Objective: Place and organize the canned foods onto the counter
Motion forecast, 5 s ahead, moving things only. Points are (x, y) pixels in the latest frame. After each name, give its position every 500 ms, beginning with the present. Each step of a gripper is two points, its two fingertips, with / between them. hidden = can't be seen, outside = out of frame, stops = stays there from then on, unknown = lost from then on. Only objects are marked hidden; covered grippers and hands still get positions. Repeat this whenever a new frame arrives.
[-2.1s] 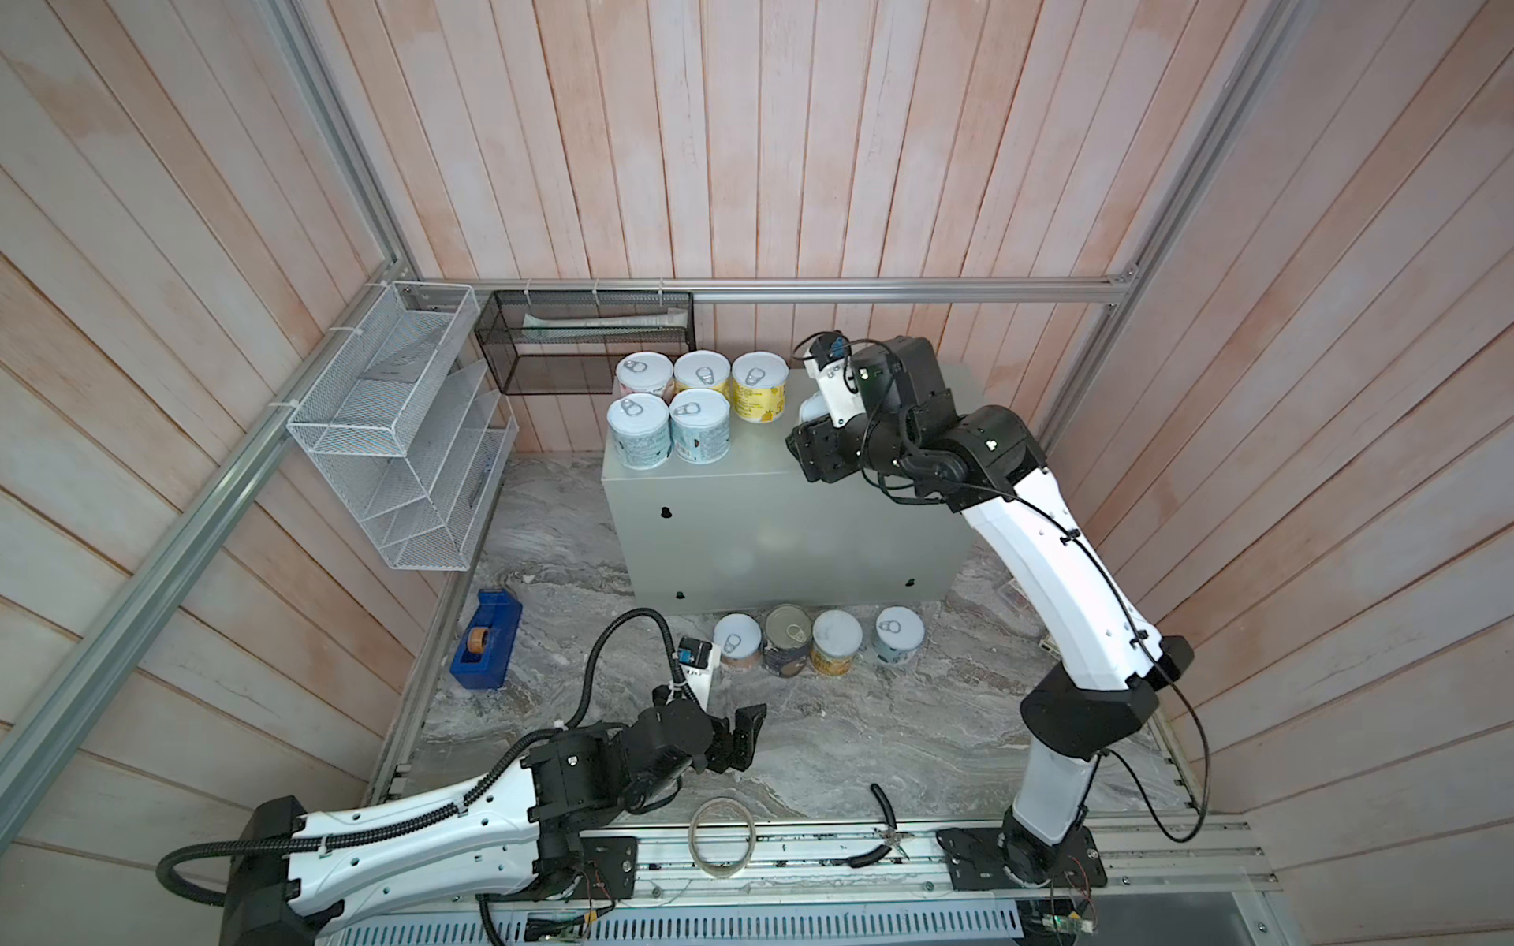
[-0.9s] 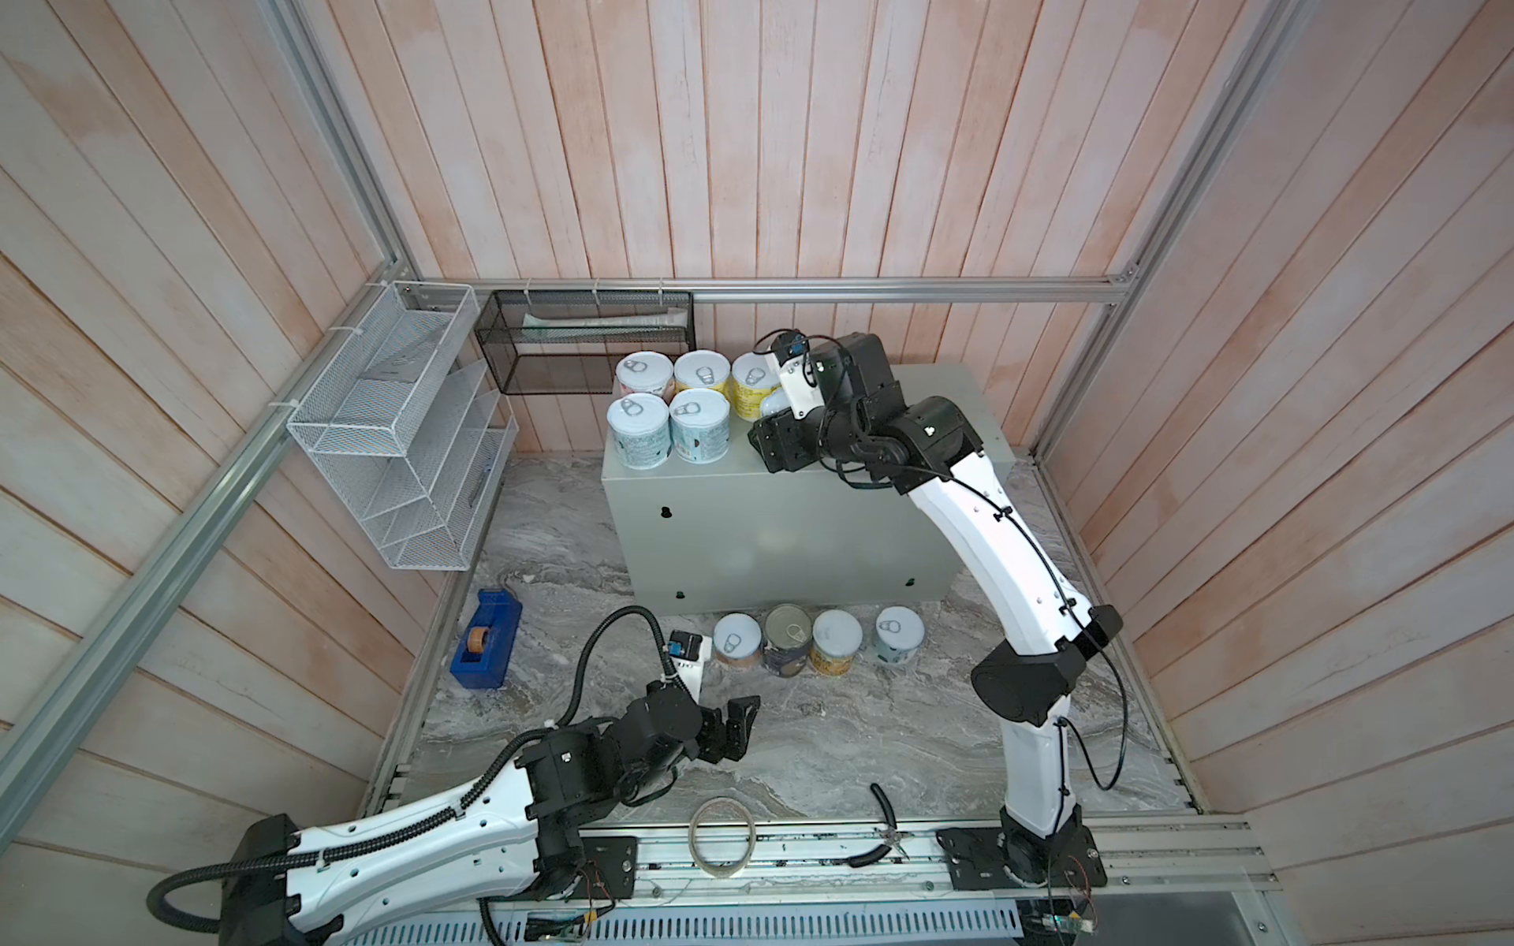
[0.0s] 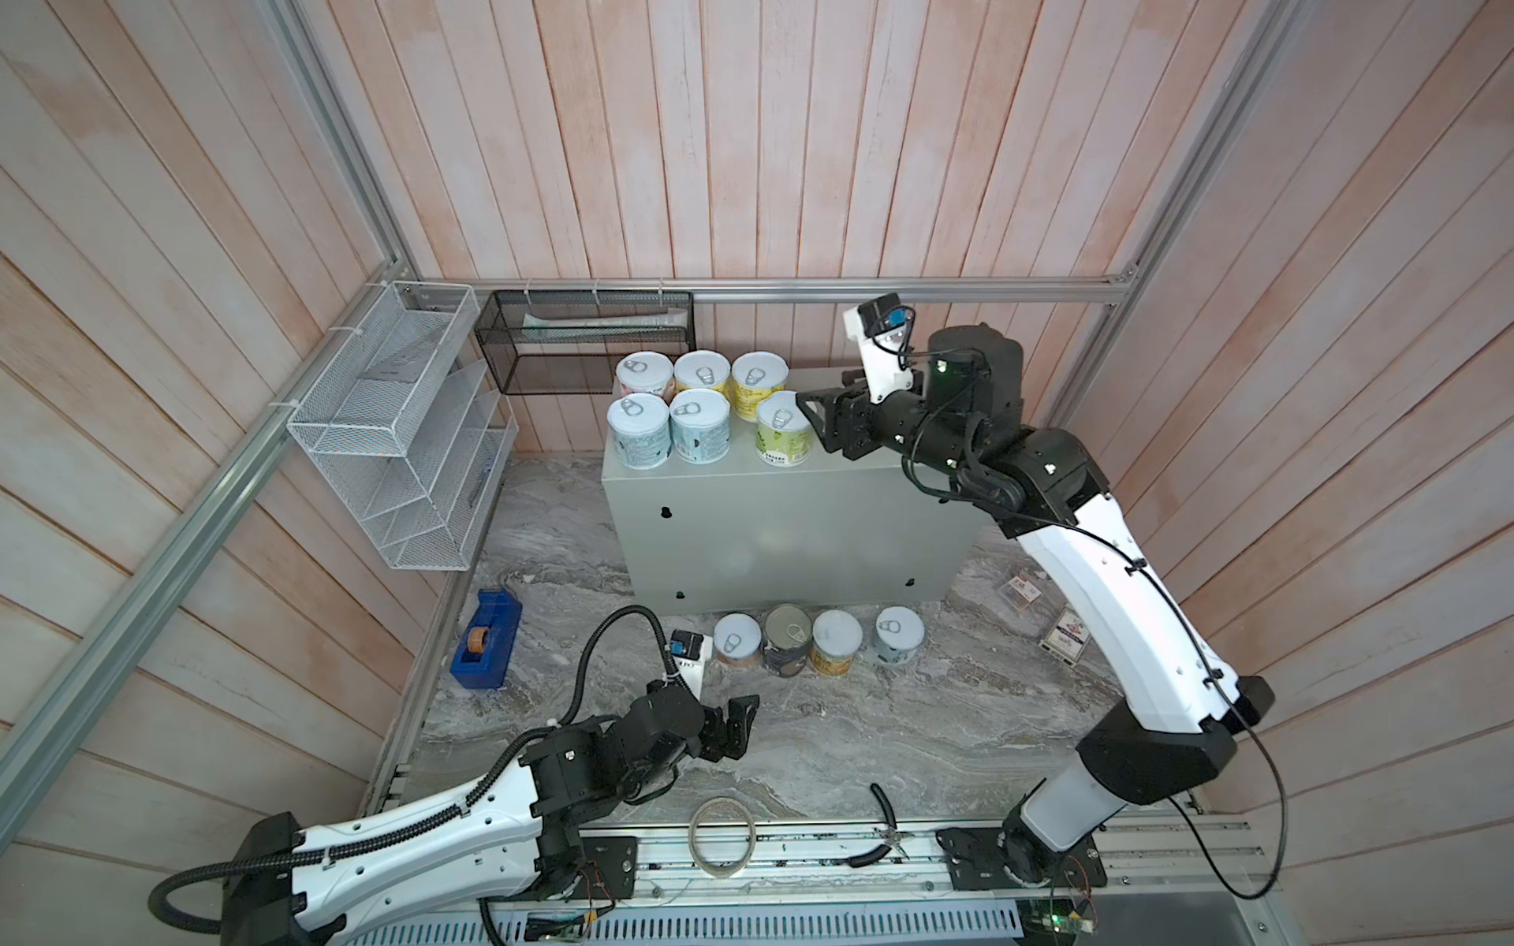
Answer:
robot's left gripper: (702, 686)/(757, 701) (700, 685)/(755, 699) (703, 686)/(759, 701) (701, 684)/(756, 697) (699, 686)/(754, 700) (690, 685)/(748, 696) (686, 674)/(744, 683) stops
robot's right gripper: (797, 399)/(839, 381) (826, 439)/(851, 428) (810, 443)/(827, 432) (787, 446)/(803, 435) (773, 443)/(788, 432) (778, 443)/(799, 430) (833, 449)/(867, 430) (846, 527)/(888, 505) (867, 612)/(910, 597) (870, 619)/(922, 611) (888, 615)/(942, 617)

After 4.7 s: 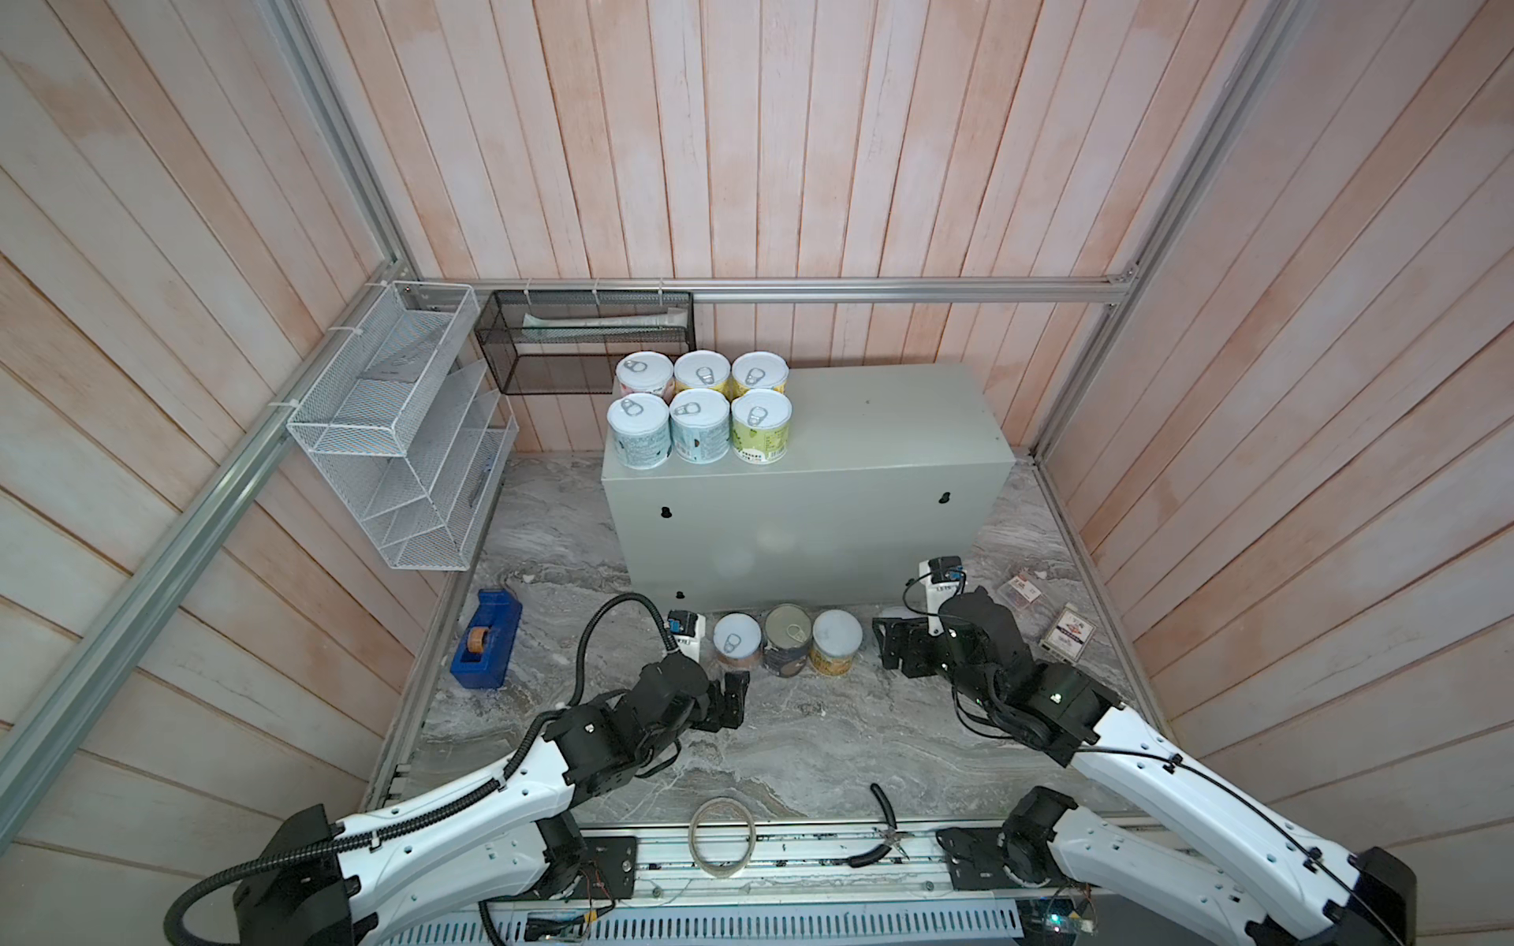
light blue can: (897, 636) (897, 636) (897, 636) (897, 636) (897, 636) (897, 636) (897, 635) (900, 633) (904, 625) (890, 598) (876, 540)
robot's right gripper: (875, 622)/(928, 617) (888, 616)/(943, 621) (881, 633)/(936, 639) (877, 622)/(931, 628) (874, 626)/(926, 631) (877, 629)/(921, 634) (876, 629)/(922, 635) (880, 631)/(921, 636) (882, 629)/(923, 631) (868, 623)/(910, 617) (855, 552)/(900, 541)

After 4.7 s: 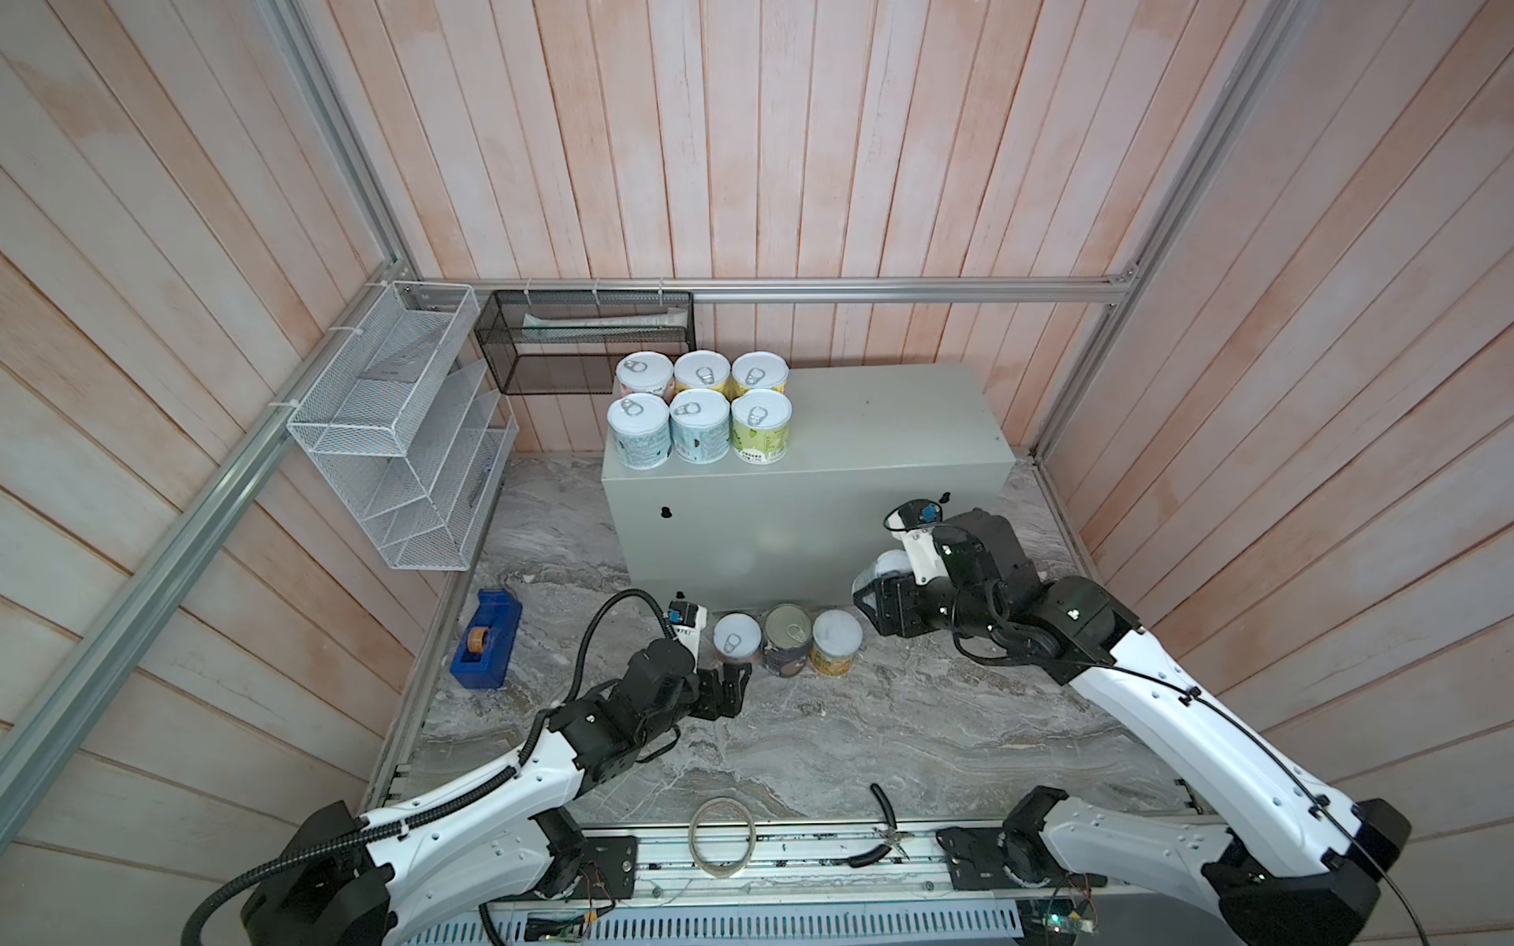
light blue can: (885, 587) (871, 508) (856, 430) (868, 419) (859, 416) (854, 418) (854, 419) (854, 419) (848, 417) (836, 407) (823, 397)
robot's left gripper: (698, 660)/(750, 669) (697, 650)/(749, 660) (697, 649)/(749, 659) (693, 638)/(745, 647) (693, 639)/(745, 647) (692, 637)/(743, 645) (692, 629)/(743, 638) stops
robot's right gripper: (857, 597)/(900, 588) (852, 511)/(900, 500) (819, 444)/(868, 433) (829, 427)/(877, 419) (822, 423)/(869, 415) (816, 414)/(873, 404) (828, 391)/(887, 381) (850, 426)/(892, 416) (838, 425)/(879, 414) (821, 423)/(860, 411) (807, 407)/(844, 396)

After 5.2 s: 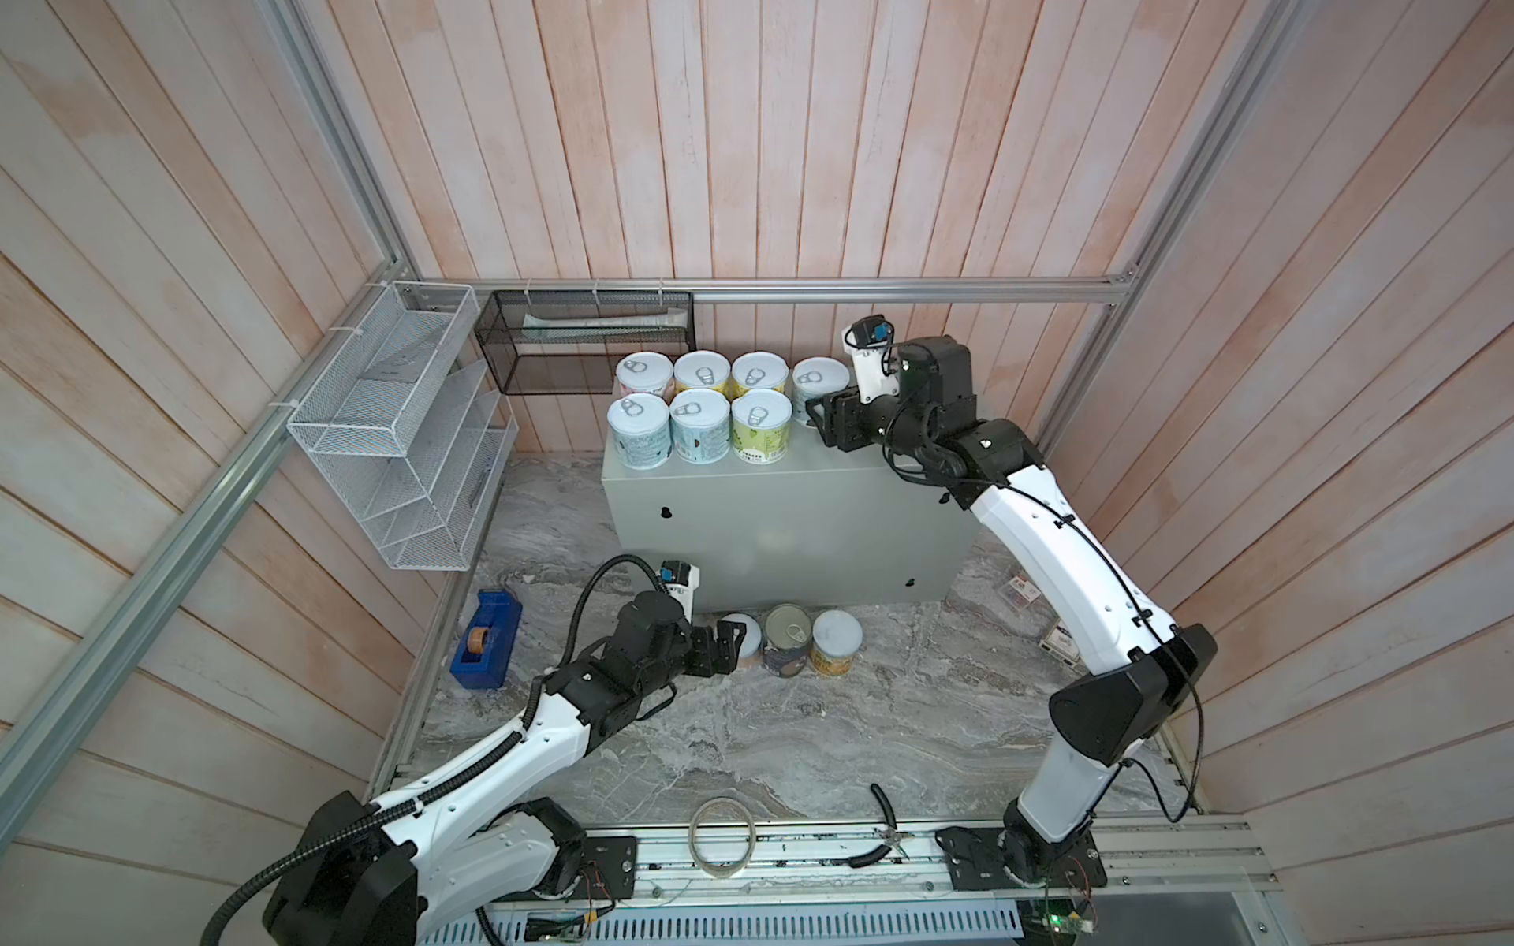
orange-labeled can: (738, 641) (738, 641) (738, 641) (738, 641) (738, 641) (737, 641) (733, 639) hidden hidden hidden (688, 683)
robot's left gripper: (694, 624)/(745, 629) (693, 626)/(744, 631) (684, 638)/(736, 642) (689, 650)/(743, 656) (698, 656)/(751, 661) (713, 638)/(763, 640) (709, 631)/(753, 631) (699, 638)/(744, 639) (677, 676)/(723, 679) (662, 679)/(721, 678) (615, 672)/(673, 653)
robot's right gripper: (805, 406)/(844, 394) (799, 397)/(838, 387) (812, 416)/(859, 401) (841, 528)/(888, 509) (840, 548)/(889, 530) (839, 547)/(887, 528) (839, 550)/(887, 531) (838, 550)/(886, 532) (834, 554)/(880, 536) (791, 624)/(832, 591) (747, 683)/(782, 639)

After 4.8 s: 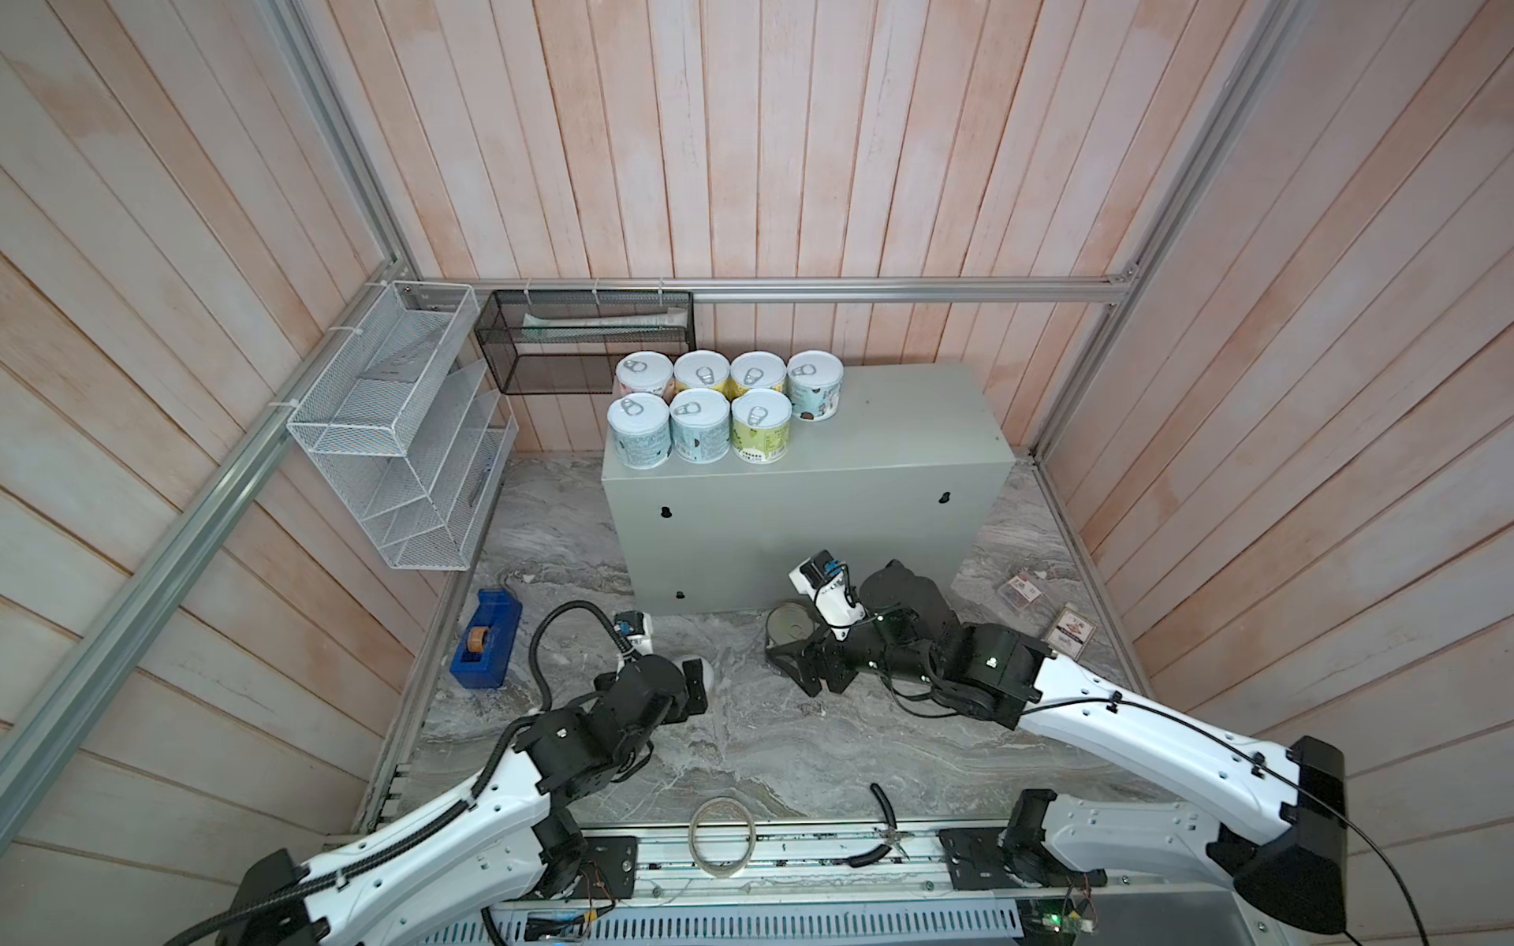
orange-labeled can: (688, 683) (688, 683) (688, 683) (688, 683) (687, 682) (688, 671) (716, 637) (801, 542) (857, 419) (837, 423) (835, 424)
robot's left gripper: (639, 673)/(699, 665) (589, 681)/(641, 655) (582, 682)/(632, 654) (581, 684)/(631, 656) (583, 687)/(634, 659) (587, 687)/(643, 661) (571, 657)/(631, 632) (641, 612)/(705, 610) (684, 598)/(743, 604) stops
robot's right gripper: (769, 654)/(806, 617) (714, 721)/(747, 671) (665, 707)/(698, 656) (671, 706)/(704, 660) (668, 706)/(695, 668) (665, 699)/(689, 664) (690, 660)/(718, 624) (773, 559)/(813, 531) (825, 422)/(874, 406) (808, 428)/(855, 412) (806, 429)/(853, 412)

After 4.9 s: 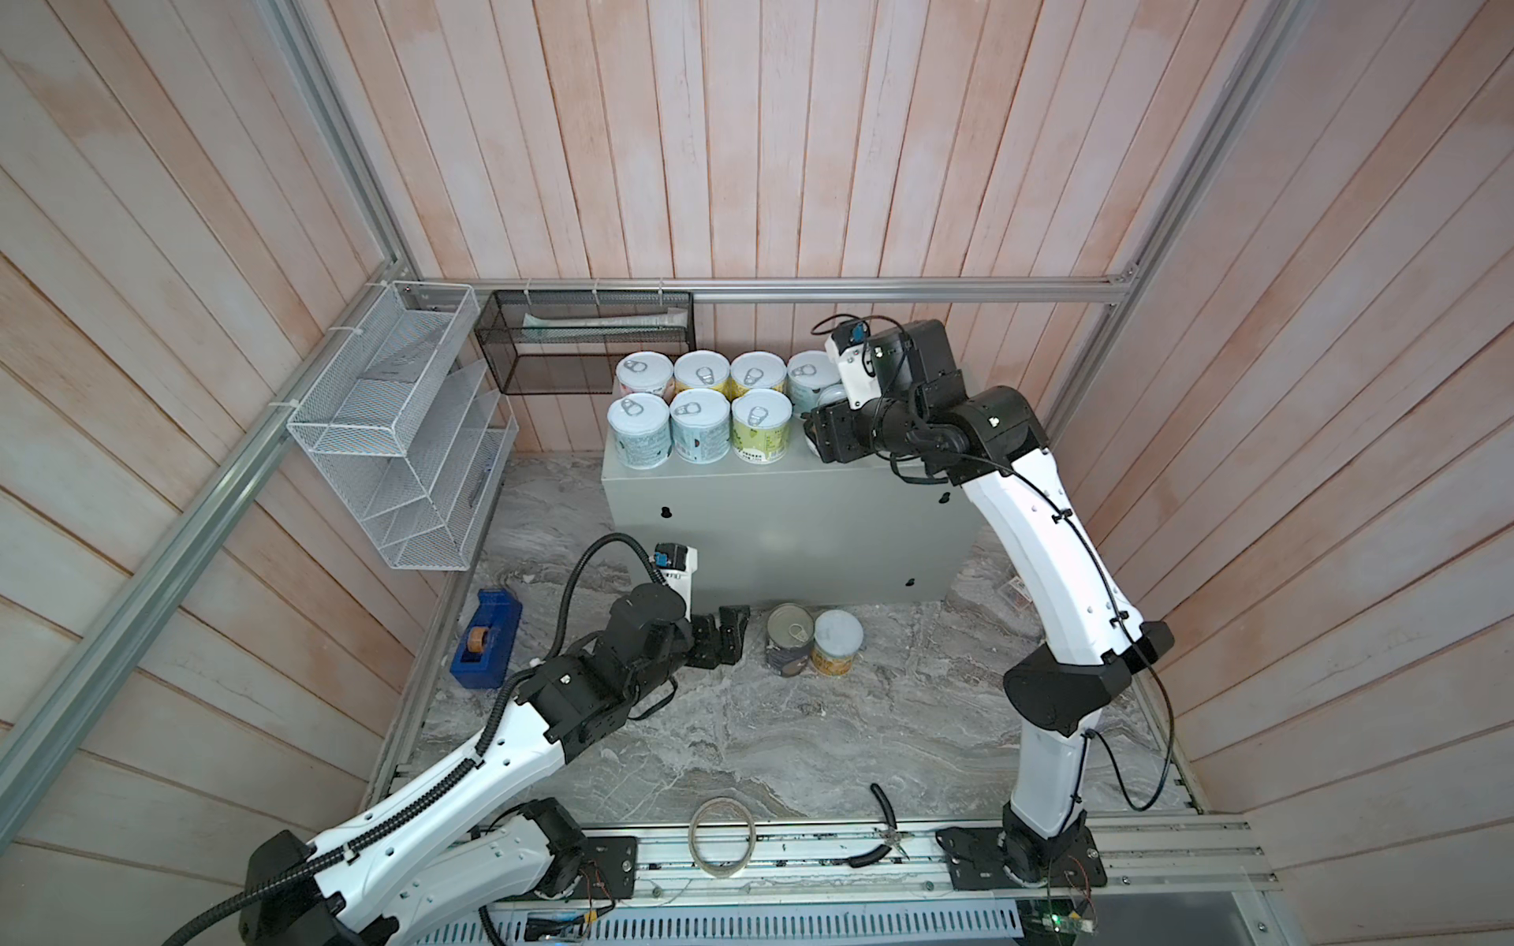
robot's left gripper: (692, 606)/(748, 612) (693, 610)/(749, 615) (696, 609)/(752, 614) (703, 612)/(756, 617) (703, 612)/(759, 617) (704, 614)/(759, 619) (704, 615)/(761, 619) (701, 613)/(759, 618) (691, 623)/(748, 630) (699, 642)/(756, 650) (694, 655)/(750, 660)
robot's right gripper: (806, 429)/(852, 413) (798, 412)/(854, 394) (837, 408)/(886, 391) (830, 464)/(874, 446) (823, 446)/(867, 425) (813, 446)/(854, 426) (808, 445)/(852, 424) (858, 455)/(916, 427) (851, 573)/(912, 549) (843, 651)/(900, 634) (834, 661)/(887, 645)

